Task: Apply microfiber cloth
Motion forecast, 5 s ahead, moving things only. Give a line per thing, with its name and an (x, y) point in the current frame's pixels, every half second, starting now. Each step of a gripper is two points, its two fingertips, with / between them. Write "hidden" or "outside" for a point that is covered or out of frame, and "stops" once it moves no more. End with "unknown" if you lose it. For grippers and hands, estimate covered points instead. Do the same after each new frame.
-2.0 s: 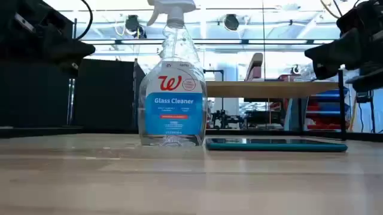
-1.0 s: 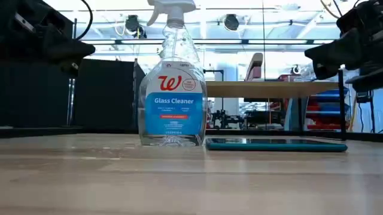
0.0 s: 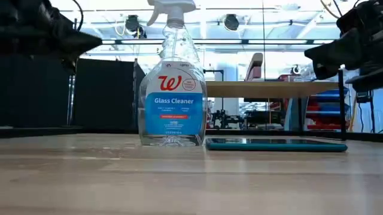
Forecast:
teal tablet: (275, 145) (275, 145) (275, 145) (275, 145) (275, 145) (275, 145) (283, 150) (307, 158) (314, 158) (324, 159) (333, 160)
glass cleaner spray bottle: (174, 82) (174, 82) (174, 82) (174, 82) (174, 82) (174, 83) (179, 83) (184, 83) (187, 83) stops
left gripper: (102, 41)/(101, 43) (96, 1)/(95, 3) (105, 42)/(103, 44) (95, 45)/(92, 47) (138, 96)/(135, 98) (161, 128)/(158, 132) (196, 133)/(193, 138) (204, 129)/(197, 139) (223, 119)/(200, 147) (259, 112)/(233, 145) (294, 105)/(266, 144)
right gripper: (305, 53)/(306, 55) (305, 53)/(306, 55) (304, 35)/(306, 38) (299, 38)/(301, 42) (294, 74)/(297, 76) (287, 122)/(291, 125) (301, 142)/(307, 147) (354, 149)/(366, 155) outside outside (375, 147)/(381, 150)

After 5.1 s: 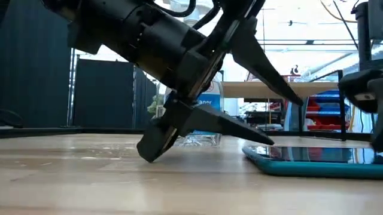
teal tablet: (335, 160) (327, 148) (319, 136) (311, 124) (224, 107) (138, 89) (51, 72) (82, 72) (105, 72) (93, 68) (83, 59)
left gripper: (302, 103)/(273, 143) (300, 105)/(270, 144) (298, 107)/(268, 144) (296, 109)/(266, 144) (211, 90)/(189, 115) (127, 72)/(113, 87) (43, 53)/(37, 58) (82, 57)/(76, 61) (113, 61)/(108, 65) (106, 61)/(101, 65) (76, 40)/(71, 45)
right gripper: (375, 147)/(381, 150) outside outside outside outside outside (245, 99)/(247, 101) (232, 107)/(235, 110) (225, 114)/(228, 118) (231, 113)/(234, 118) (217, 105)/(220, 109)

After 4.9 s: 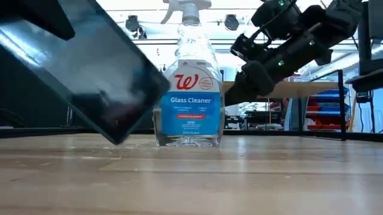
teal tablet: (81, 59) (91, 62) (91, 63) (84, 63) (80, 58) (78, 55) (77, 54) (79, 53) (79, 53) (77, 54) (75, 55)
left gripper: (71, 36)/(67, 42) (94, 52)/(89, 56) (92, 54)/(87, 58) (86, 55)/(81, 59) (81, 48)/(77, 52) (77, 42)/(73, 47) (77, 41)/(73, 46) (81, 38)/(77, 42) (81, 38)/(77, 43) (79, 39)/(75, 44) (77, 39)/(72, 44)
right gripper: (217, 103)/(219, 106) (219, 113)/(221, 118) (221, 112)/(224, 116) (222, 113)/(226, 116) (232, 104)/(236, 107) (240, 95)/(243, 98) (240, 91)/(243, 94) stops

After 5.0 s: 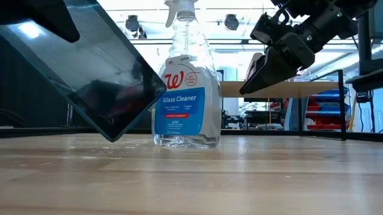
teal tablet: (75, 55) (72, 56) (73, 55) (74, 56) (75, 56) (78, 54) (73, 51) (61, 33) (68, 22) (78, 32) (101, 43)
glass cleaner spray bottle: (187, 82) (185, 82) (182, 82) (179, 81) (178, 81) (176, 81) (171, 81) stops
left gripper: (77, 39)/(72, 44) (76, 44)/(72, 49) (79, 48)/(75, 51) (79, 49)/(75, 52) (80, 51)/(76, 54) (85, 54)/(81, 57) (79, 50)/(75, 53) (59, 23)/(54, 27) (64, 12)/(60, 15) (76, 29)/(72, 33) (100, 41)/(96, 44)
right gripper: (239, 91)/(242, 94) (232, 93)/(234, 98) (214, 92)/(216, 100) (207, 91)/(210, 100) (201, 91)/(205, 101) (195, 95)/(202, 103) (191, 71)/(195, 86) (219, 38)/(215, 56) (228, 32)/(224, 49) (221, 33)/(220, 48) (208, 18)/(210, 37)

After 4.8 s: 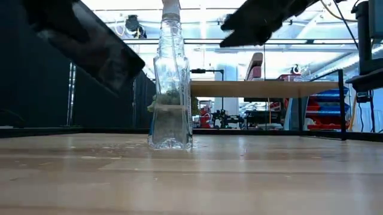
teal tablet: (89, 43) (120, 43) (129, 42) (143, 33) (148, 27) (135, 32) (122, 36) (110, 33) (97, 27) (116, 35) (182, 64)
glass cleaner spray bottle: (171, 81) (171, 81) (170, 81) (169, 81) (179, 80) (204, 77) (228, 74) (225, 76) (215, 79) (208, 81) (208, 81)
left gripper: (87, 41)/(83, 44) (119, 41)/(115, 44) (130, 41)/(126, 45) (142, 31)/(138, 35) (145, 23)/(141, 27) (131, 29)/(127, 32) (118, 34)/(113, 38) (102, 28)/(98, 35) (85, 20)/(82, 29) (97, 17)/(92, 29) (153, 23)/(144, 37)
right gripper: (221, 27)/(220, 45) (187, 3)/(194, 26) (164, 6)/(180, 26) (152, 9)/(171, 22) (150, 10)/(168, 18) outside outside outside outside (287, 23)/(287, 54) outside

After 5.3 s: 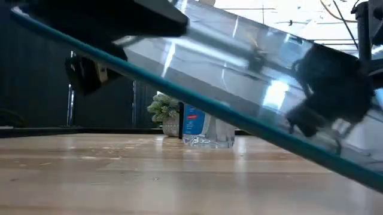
teal tablet: (221, 81) (241, 109) (261, 137) (281, 167) (293, 185) (293, 185) (298, 185) (320, 183) (329, 173) stops
left gripper: (186, 26)/(175, 42) (213, 65)/(206, 80) (233, 89)/(228, 101) (219, 52)/(216, 59) (248, 54)/(241, 64) (300, 100)/(282, 122) (288, 128)/(264, 151) (267, 144)/(257, 155) (280, 70)/(272, 77) (288, 103)/(279, 113) (293, 156)/(285, 165)

